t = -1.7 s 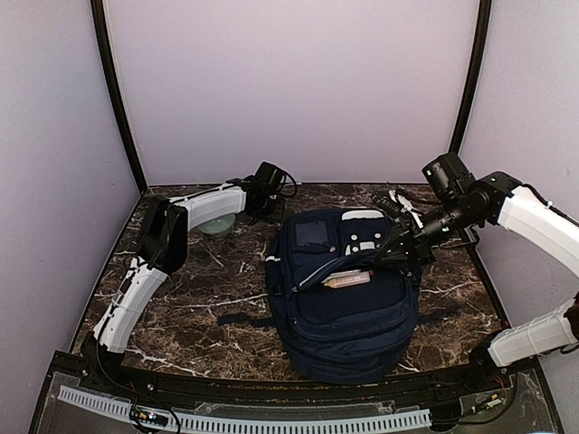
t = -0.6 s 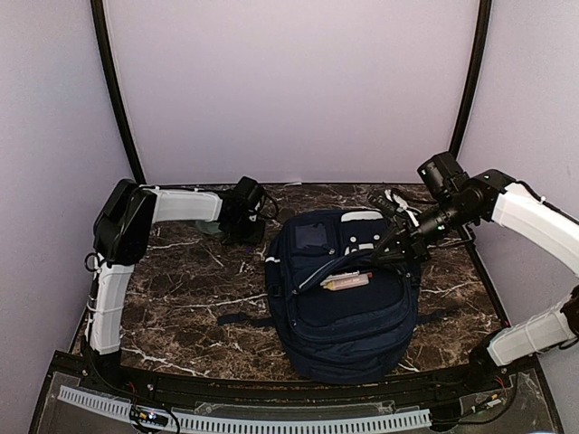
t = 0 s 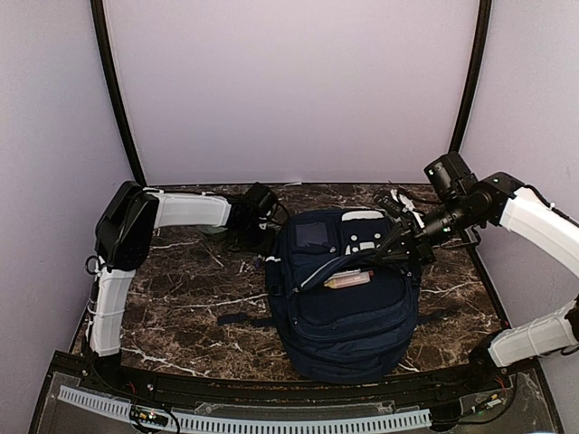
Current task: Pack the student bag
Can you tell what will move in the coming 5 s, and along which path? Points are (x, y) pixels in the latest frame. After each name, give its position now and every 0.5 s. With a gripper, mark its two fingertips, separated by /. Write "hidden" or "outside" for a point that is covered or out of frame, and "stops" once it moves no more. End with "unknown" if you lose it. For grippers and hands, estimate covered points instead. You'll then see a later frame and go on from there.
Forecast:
white marker with purple cap: (261, 252) (257, 245) (271, 245) hidden hidden (354, 280) stops
robot's left gripper: (259, 249)/(266, 250) (261, 248)/(264, 248) (272, 202)/(276, 204) (357, 261)/(359, 266) (374, 265)/(377, 276) (360, 257)/(364, 275) (291, 175)/(306, 188) (260, 192)/(273, 195) (258, 206)/(270, 209) (248, 215)/(261, 217) (248, 216)/(262, 219)
robot's right gripper: (376, 258)/(376, 257) (378, 259)/(378, 258) (372, 243)/(372, 242) (370, 239)/(370, 239) (373, 238)/(373, 237) (374, 240)/(374, 239) (373, 241)/(373, 240) (373, 243)/(373, 243) stops

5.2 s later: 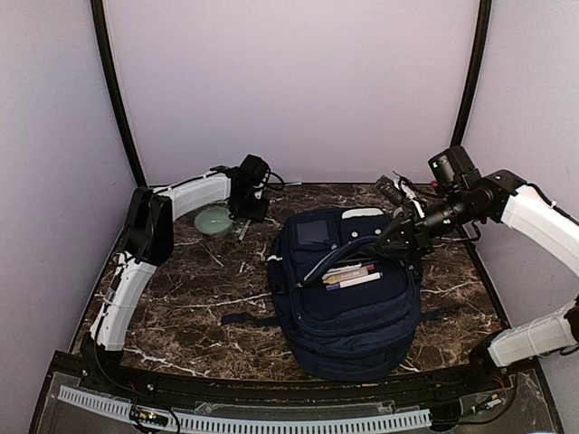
white marker with black cap: (246, 227) (252, 236) (258, 246) (271, 256) (288, 267) (320, 286) hidden hidden hidden hidden hidden
robot's left gripper: (249, 216)/(262, 219) (253, 223)/(264, 225) (262, 234)/(265, 234) (258, 246)/(261, 247) (299, 234)/(301, 237) (373, 281)/(374, 284) (369, 281)/(372, 295) (367, 268)/(371, 290) (276, 212)/(301, 230) (276, 265)/(297, 275) (268, 299)/(287, 307)
robot's right gripper: (375, 246)/(375, 245) (376, 247)/(376, 246) (376, 247)/(376, 246) (376, 246)/(376, 246) (374, 244)/(374, 243) (373, 243)/(373, 242) (375, 242)/(375, 241) (386, 222)/(389, 212) (393, 232)/(407, 219) (393, 268)/(411, 253) (367, 267)/(377, 259)

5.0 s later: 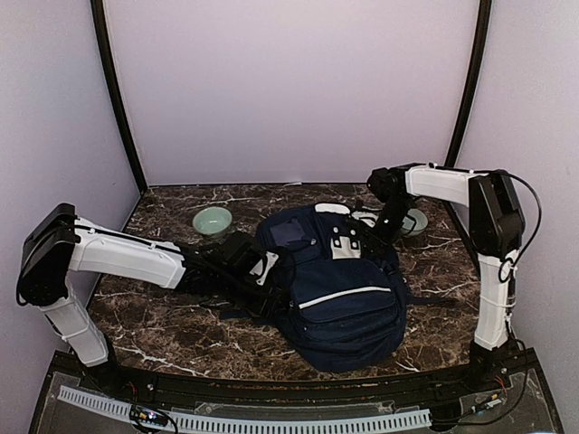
navy blue backpack: (335, 285) (326, 278) (326, 278) (326, 278) (326, 278) (324, 277) (319, 275) stops
robot's left gripper: (270, 302)/(289, 311) (282, 314)/(299, 326) (284, 303)/(299, 310) (290, 319)/(304, 327) (296, 324)/(297, 325) (324, 332)/(325, 333) (360, 328)/(362, 331) (361, 311)/(366, 330) (347, 318)/(346, 336) (350, 302)/(350, 319) (351, 301)/(350, 317)
robot's right gripper: (363, 263)/(373, 255) (354, 241)/(366, 232) (326, 254)/(329, 246) (312, 279)/(314, 274) (309, 280)/(311, 276) (308, 281)/(309, 278) (313, 282)/(315, 279) (370, 251)/(376, 238) (389, 262)/(401, 235) (391, 284)/(397, 261) (391, 284)/(396, 262)

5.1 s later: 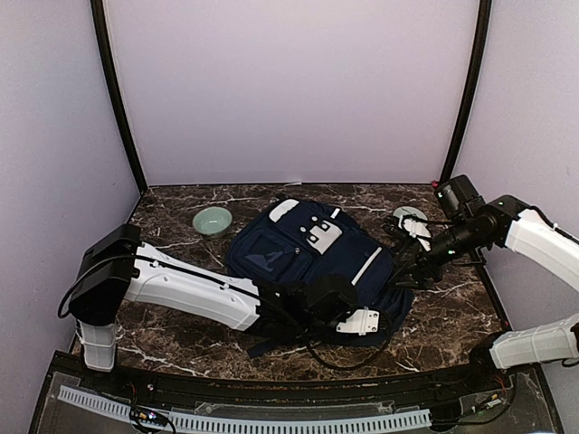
navy blue backpack: (318, 273) (317, 271) (316, 269) (316, 269) (316, 269) (316, 269) (314, 270) (308, 278) (304, 283) stops
robot's left gripper: (351, 302)/(350, 316) (351, 307)/(351, 308) (349, 283)/(350, 285) (350, 283)/(351, 284) (349, 283)/(350, 285) (348, 282)/(349, 284) (345, 290)/(346, 292) (305, 311)/(306, 313) (301, 304)/(310, 323) (335, 305)/(338, 311) (325, 311)/(326, 313)
robot's right gripper: (391, 284)/(395, 262) (392, 289)/(394, 269) (385, 302)/(385, 284) (373, 297)/(375, 279) (364, 294)/(365, 284) (368, 290)/(368, 290) (392, 282)/(393, 282) (385, 296)/(385, 296) (368, 306)/(368, 305) (371, 308)/(371, 308) (382, 294)/(382, 294)

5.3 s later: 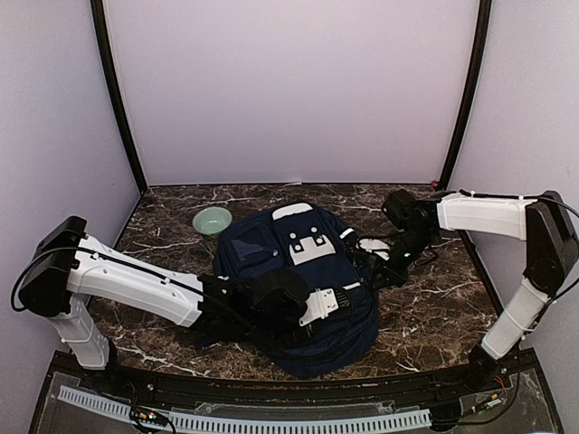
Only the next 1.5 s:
robot's left gripper: (322, 317)/(322, 319) (317, 314)/(321, 326) (270, 235)/(301, 272) (161, 165)/(202, 173)
robot's right gripper: (371, 287)/(371, 287) (370, 282)/(372, 276) (387, 220)/(403, 203) (421, 158)/(453, 155)

